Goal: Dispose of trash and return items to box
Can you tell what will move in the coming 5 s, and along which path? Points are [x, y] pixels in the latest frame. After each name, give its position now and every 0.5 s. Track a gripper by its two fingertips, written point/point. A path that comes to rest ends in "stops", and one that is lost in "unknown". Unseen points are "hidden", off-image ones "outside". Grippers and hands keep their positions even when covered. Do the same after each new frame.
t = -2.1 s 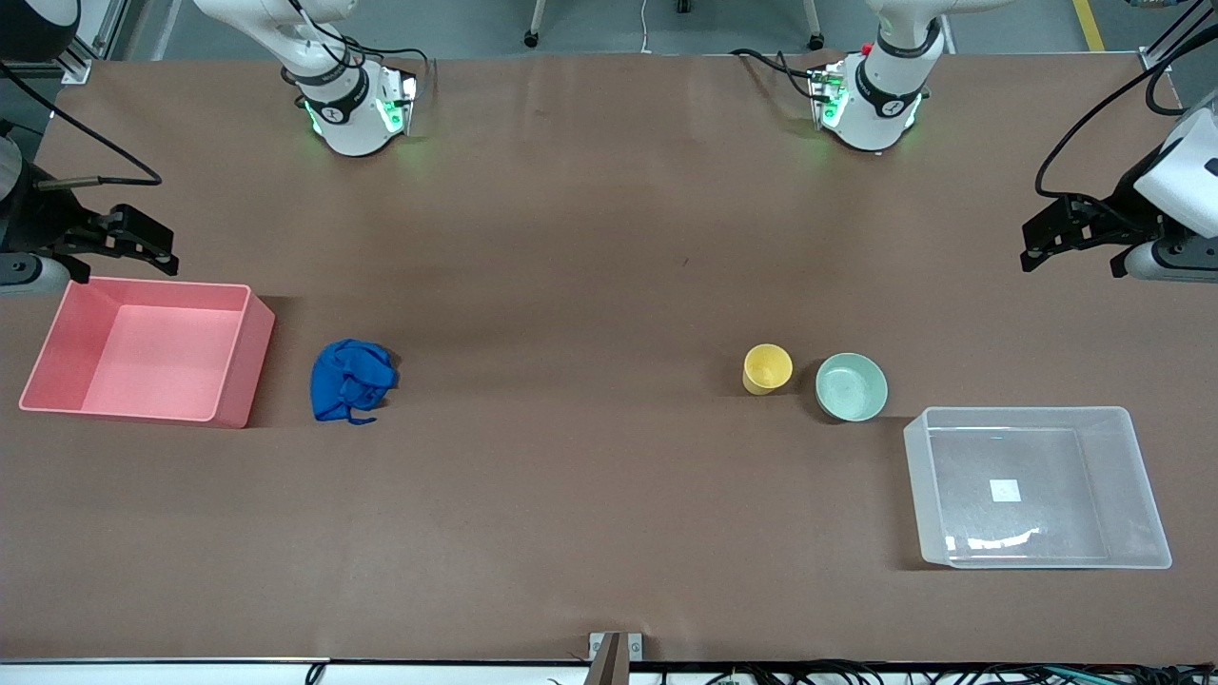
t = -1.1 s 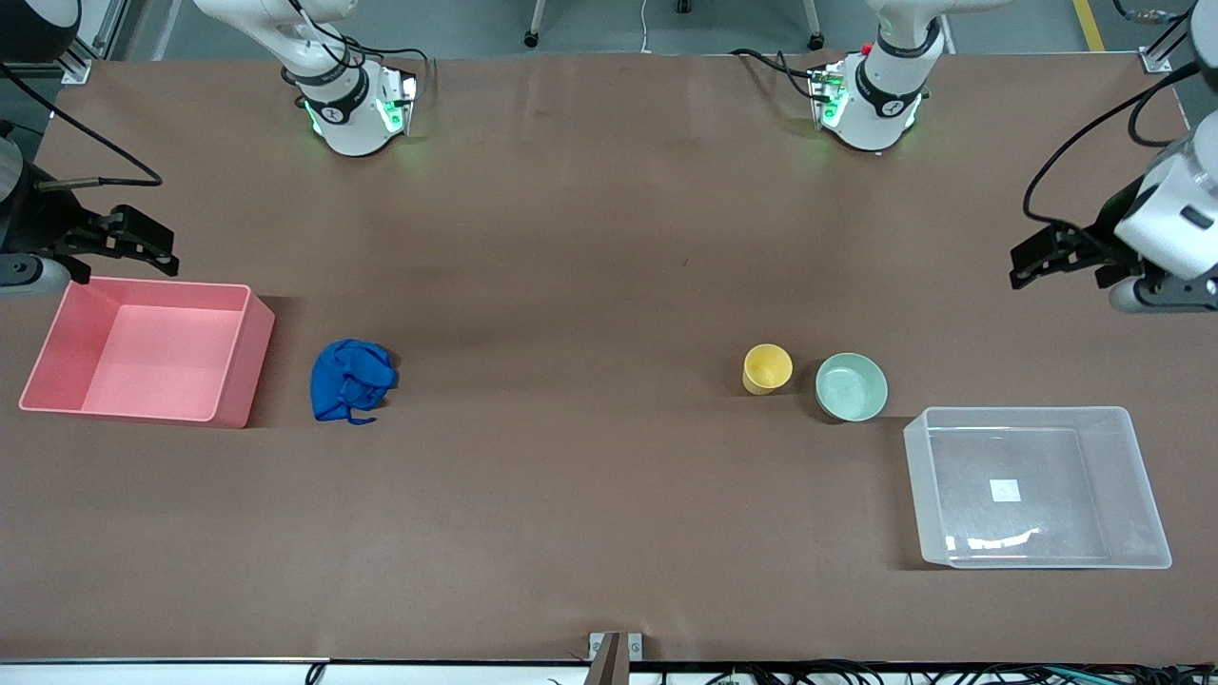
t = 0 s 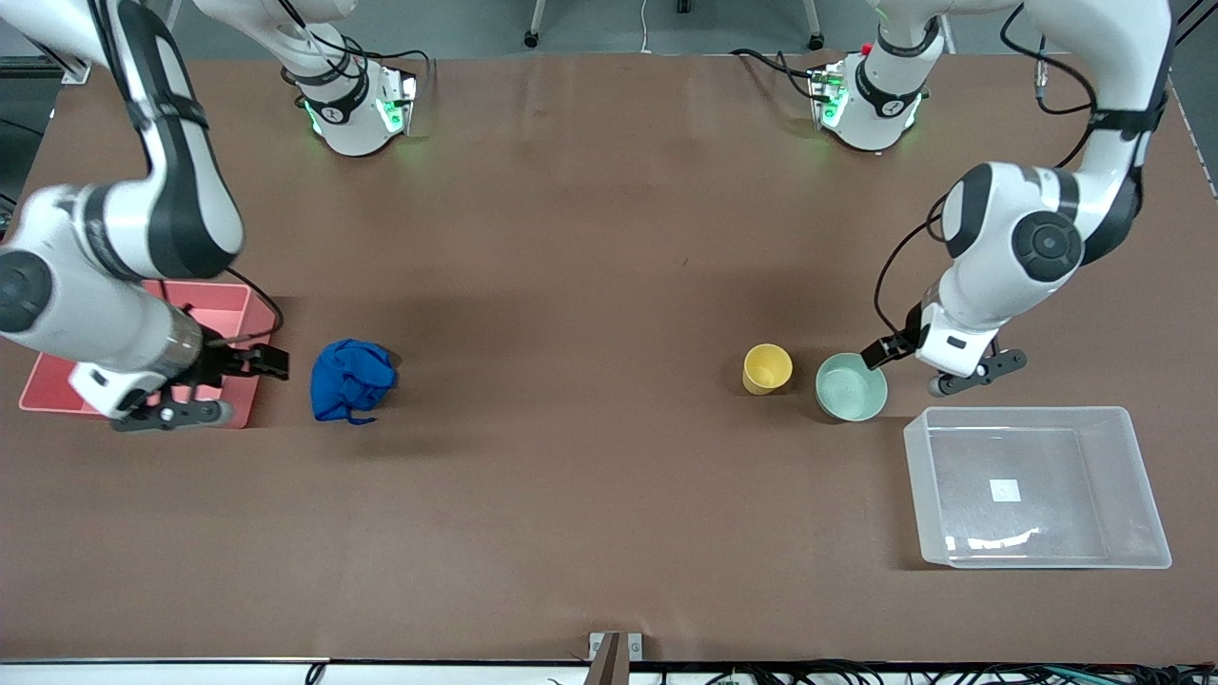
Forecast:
crumpled blue cloth: [352, 379] [352, 379] [352, 379] [349, 379] [315, 366] [272, 349] [234, 344] [206, 360] [183, 373] stops
green bowl: [851, 386] [851, 386] [843, 393] [908, 438] [944, 461] [966, 475] [980, 483] stops
robot's left gripper: [871, 365]/[919, 347] [851, 383]/[883, 370] [859, 383]/[872, 378] [938, 427]/[939, 426] [1022, 468]/[1023, 468] [1015, 478]/[1017, 478] [1010, 484]/[1035, 476] [968, 462]/[1021, 447] [863, 409]/[914, 388] [794, 382]/[837, 359] [770, 370]/[806, 350]
robot's right gripper: [223, 381]/[283, 373] [293, 394]/[345, 386] [316, 388]/[366, 379] [333, 383]/[363, 377] [348, 378]/[352, 377] [306, 362]/[310, 362] [188, 327]/[192, 326] [151, 337]/[156, 337] [158, 353]/[172, 352] [78, 356]/[136, 351] [47, 328]/[124, 321]

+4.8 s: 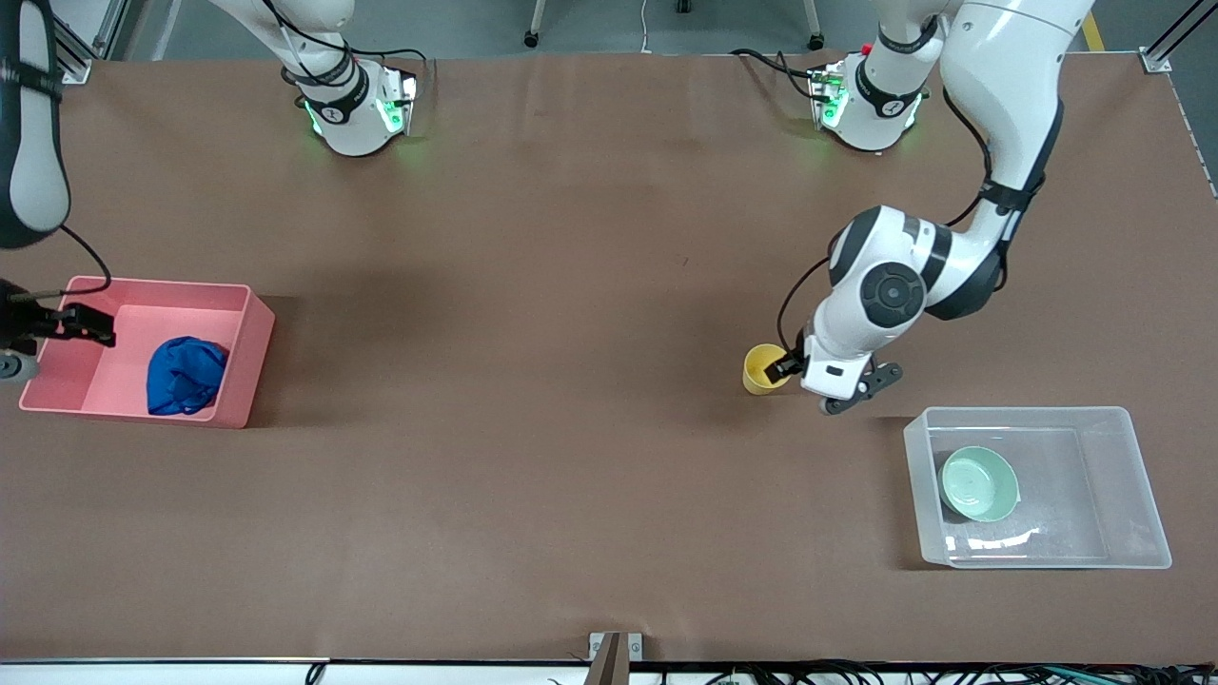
yellow cup: [767, 369] [767, 374] [814, 393] [937, 433] [990, 456] [992, 466] [993, 475] stops
robot's left gripper: [775, 374]/[813, 352] [774, 367]/[790, 358] [792, 385]/[794, 384] [962, 437]/[964, 436] [1020, 465]/[1022, 464] [1017, 470]/[1021, 470] [1014, 482]/[1049, 474] [1069, 456]/[1137, 445] [1101, 340]/[1189, 333] [1081, 257]/[1171, 252] [1032, 230]/[1117, 228]
robot's right gripper: [37, 346]/[111, 339] [88, 282]/[167, 275] [80, 253]/[161, 247] [40, 236]/[129, 231] stops

